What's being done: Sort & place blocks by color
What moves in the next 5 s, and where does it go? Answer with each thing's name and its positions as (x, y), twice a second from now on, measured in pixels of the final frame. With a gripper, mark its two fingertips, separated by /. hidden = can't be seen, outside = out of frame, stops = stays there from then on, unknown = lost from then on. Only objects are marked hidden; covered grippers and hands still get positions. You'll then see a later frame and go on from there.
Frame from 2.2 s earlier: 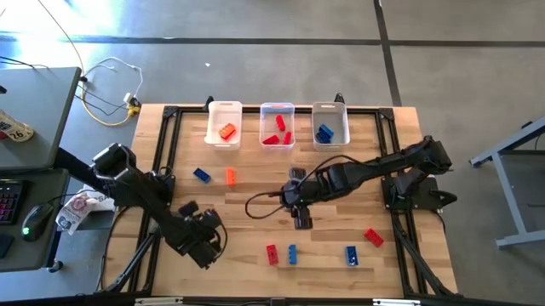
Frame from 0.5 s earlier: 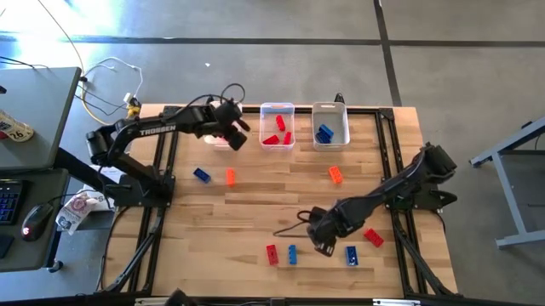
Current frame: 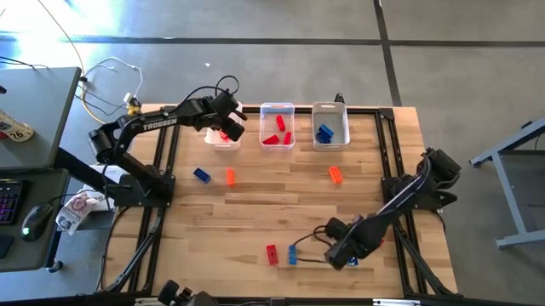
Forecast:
robot's left gripper: (225, 121)/(229, 124) (225, 121)/(231, 125) (227, 120)/(234, 126) (227, 120)/(235, 126) (228, 123)/(236, 129) (232, 127)/(239, 134) (232, 136)/(238, 145) (234, 144)/(239, 153) (236, 149)/(241, 158) (239, 158)/(244, 167) (227, 162)/(233, 170)
robot's right gripper: (338, 248)/(345, 239) (346, 256)/(356, 250) (348, 257)/(358, 252) (348, 257)/(358, 253) (350, 256)/(356, 254) (341, 245)/(346, 243) (334, 215)/(339, 212) (330, 177)/(335, 173) (332, 148)/(336, 144) (329, 126)/(334, 123) (325, 126)/(329, 123)

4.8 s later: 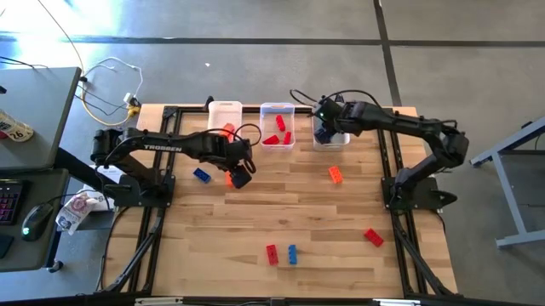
robot's left gripper: (236, 162)/(242, 171) (222, 164)/(230, 171) (222, 168)/(231, 172) (221, 171)/(231, 175) (224, 174)/(234, 178) (225, 175)/(233, 180) (228, 173)/(230, 175) (229, 163)/(232, 165) (226, 140)/(229, 143) (225, 125)/(228, 127) (222, 121)/(225, 123)
robot's right gripper: (329, 124)/(334, 120) (325, 129)/(329, 125) (327, 128)/(331, 124) (325, 132)/(331, 124) (326, 133)/(332, 124) (328, 135)/(335, 127) (326, 136)/(332, 128) (315, 158)/(320, 148) (308, 175)/(311, 164) (303, 182)/(306, 171) (304, 190)/(307, 179)

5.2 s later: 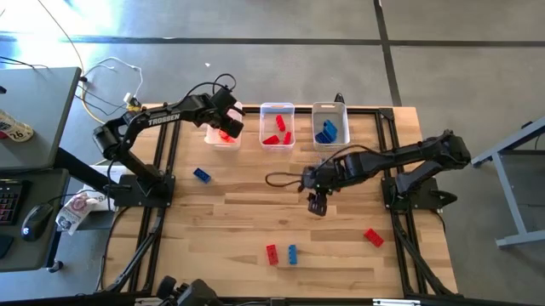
red block: (374, 237) (374, 237) (374, 237) hidden hidden hidden hidden hidden (369, 234) (342, 224) (313, 206)
robot's left gripper: (223, 122)/(227, 124) (222, 121)/(228, 125) (227, 127)/(234, 131) (237, 137)/(243, 142) (244, 149)/(249, 155) (245, 151)/(249, 157) (244, 150)/(249, 157) (245, 150)/(250, 156) (250, 145)/(255, 151) (249, 140)/(255, 147) (242, 146)/(246, 153)
robot's right gripper: (308, 199)/(310, 188) (327, 221)/(332, 210) (346, 226)/(354, 216) (364, 225)/(372, 216) (373, 221)/(382, 211) (373, 227)/(381, 217) (370, 237)/(377, 228) (370, 241)/(377, 233) (368, 241)/(372, 237) (338, 231)/(342, 227) (311, 211)/(313, 207)

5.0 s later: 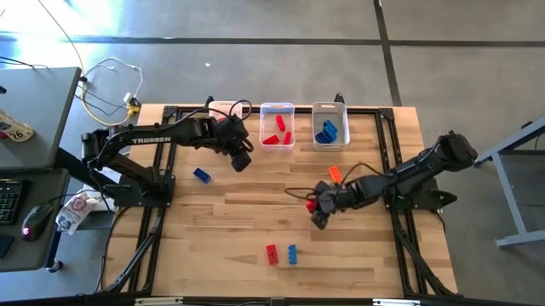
red block: (313, 206) (304, 175) (294, 144) (286, 128) (278, 122) (278, 126) stops
robot's left gripper: (242, 146)/(246, 153) (239, 147)/(243, 155) (234, 150)/(238, 157) (222, 157)/(227, 164) (222, 161)/(225, 170) (214, 163)/(217, 172) (204, 166)/(206, 175) (198, 170)/(196, 179) stops
robot's right gripper: (311, 211)/(313, 207) (293, 181)/(295, 177) (286, 148)/(288, 144) (286, 124)/(289, 119) (274, 126)/(277, 121) (274, 131)/(277, 126) (278, 133)/(282, 128) (276, 135)/(282, 127) stops

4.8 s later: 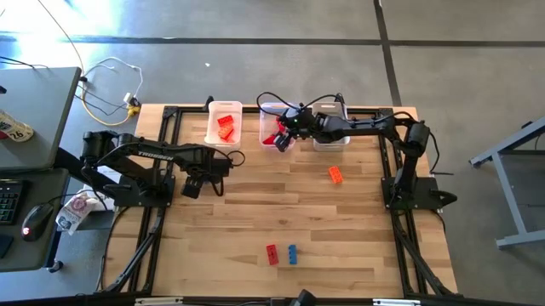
red block: (282, 127) (279, 130) (276, 133) (274, 135) (273, 137) stops
robot's left gripper: (201, 171)/(198, 179) (201, 172)/(198, 180) (204, 171)/(200, 179) (205, 171)/(201, 179) (204, 171)/(199, 179) (207, 175)/(203, 182) (208, 179)/(206, 183) (236, 177)/(235, 182) (267, 159)/(267, 165) (272, 158)/(272, 164) (273, 153)/(273, 160)
robot's right gripper: (273, 134)/(281, 125) (272, 130)/(280, 119) (270, 128)/(278, 116) (270, 128)/(278, 116) (270, 128)/(278, 116) (275, 130)/(283, 117) (285, 137)/(292, 124) (290, 153)/(294, 137) (289, 169)/(289, 151) (277, 167)/(276, 149) (271, 167)/(268, 152)

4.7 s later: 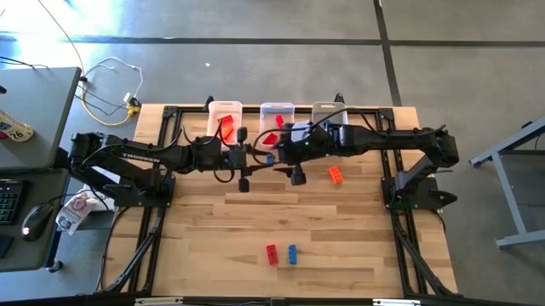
narrow blue block: (269, 159) (271, 156) (276, 155) hidden hidden hidden (326, 127) (325, 128) (323, 130) hidden (323, 131)
robot's left gripper: (272, 156)/(273, 162) (273, 152)/(274, 159) (273, 149)/(274, 160) (267, 137)/(271, 151) (266, 141)/(269, 155) stops
robot's right gripper: (274, 169)/(271, 151) (270, 164)/(269, 154) (273, 164)/(272, 157) (288, 159)/(289, 153) (309, 141)/(312, 136) (322, 130)/(327, 126) (327, 137)/(331, 134) (324, 135)/(333, 129) (319, 141)/(328, 134) (321, 159)/(328, 150) (332, 166)/(339, 156)

